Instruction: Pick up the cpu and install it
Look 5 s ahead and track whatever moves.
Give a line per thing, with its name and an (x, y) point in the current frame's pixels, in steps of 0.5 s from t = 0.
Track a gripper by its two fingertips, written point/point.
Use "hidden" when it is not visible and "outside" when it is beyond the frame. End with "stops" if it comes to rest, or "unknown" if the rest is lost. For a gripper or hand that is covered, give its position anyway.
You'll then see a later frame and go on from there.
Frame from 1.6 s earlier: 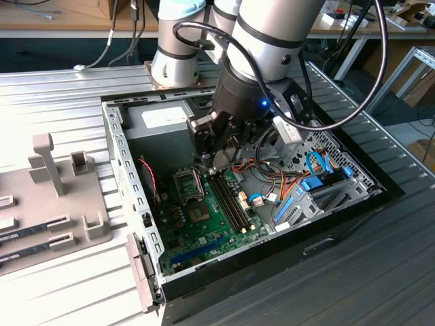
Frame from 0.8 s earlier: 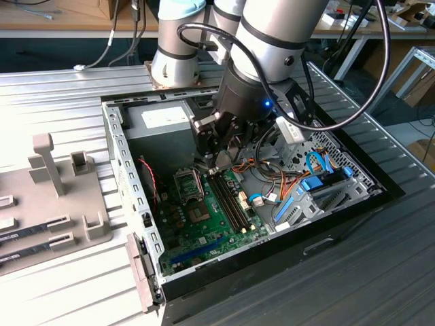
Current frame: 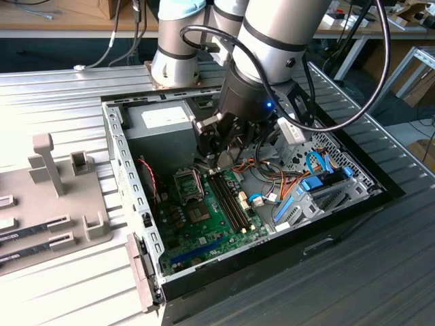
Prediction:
small square CPU chip: (219, 165) (221, 165) (222, 165) (223, 166) (224, 166) (225, 166) stops
gripper: (230, 159)/(211, 163) (232, 159)/(213, 164) (233, 159)/(214, 164) (234, 160)/(216, 164) (236, 160)/(217, 165) (237, 160)/(218, 165) stops

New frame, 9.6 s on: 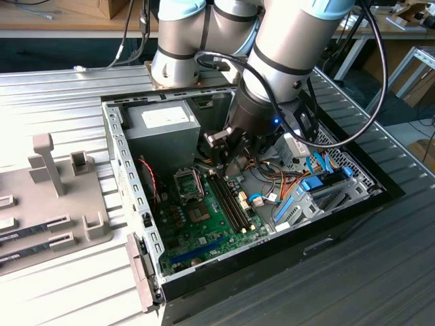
small square CPU chip: (226, 175) (227, 175) (227, 176) (227, 177) (227, 178) (227, 179) (227, 180) (227, 180) (228, 181) stops
gripper: (238, 168)/(220, 172) (238, 168)/(220, 173) (238, 169)/(220, 173) (238, 170)/(220, 175) (238, 171)/(220, 176) (238, 171)/(220, 176) (238, 172)/(220, 177) (238, 172)/(221, 177) (239, 173)/(221, 178) (239, 174)/(221, 179) (240, 177)/(222, 182)

